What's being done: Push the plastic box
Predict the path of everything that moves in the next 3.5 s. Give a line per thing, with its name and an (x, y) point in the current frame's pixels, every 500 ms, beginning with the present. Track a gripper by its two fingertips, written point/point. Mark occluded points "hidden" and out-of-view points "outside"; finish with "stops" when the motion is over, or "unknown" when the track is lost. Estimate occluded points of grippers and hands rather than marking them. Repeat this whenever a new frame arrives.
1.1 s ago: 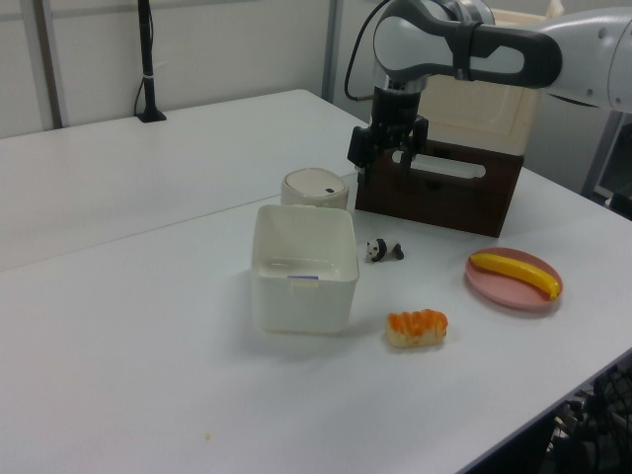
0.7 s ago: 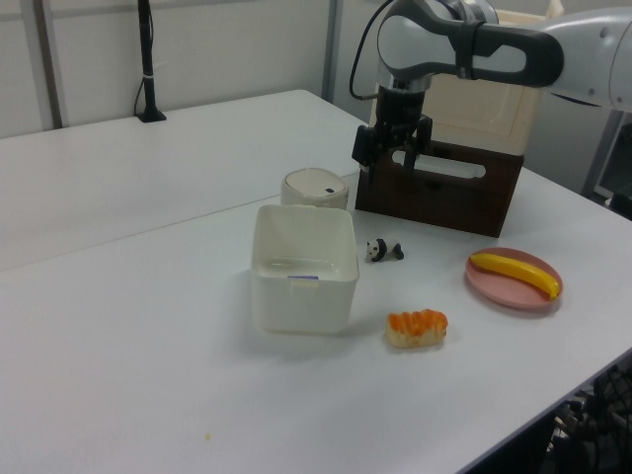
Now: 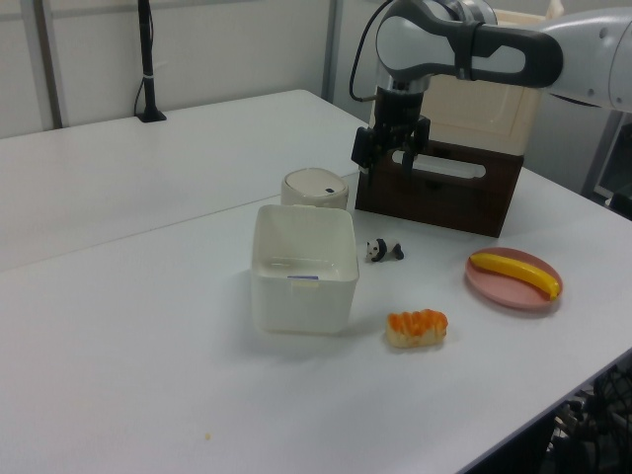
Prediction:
white plastic box: (304, 269) (304, 269) (304, 269) (304, 269) (293, 269) (272, 270) (261, 270) (261, 270)
gripper: (405, 174)/(368, 184) (407, 178)/(371, 189) (414, 189)/(401, 206) (389, 222)/(392, 245) (350, 235)/(354, 262) (327, 235)/(327, 263) (331, 218)/(329, 246) (406, 175)/(381, 194)

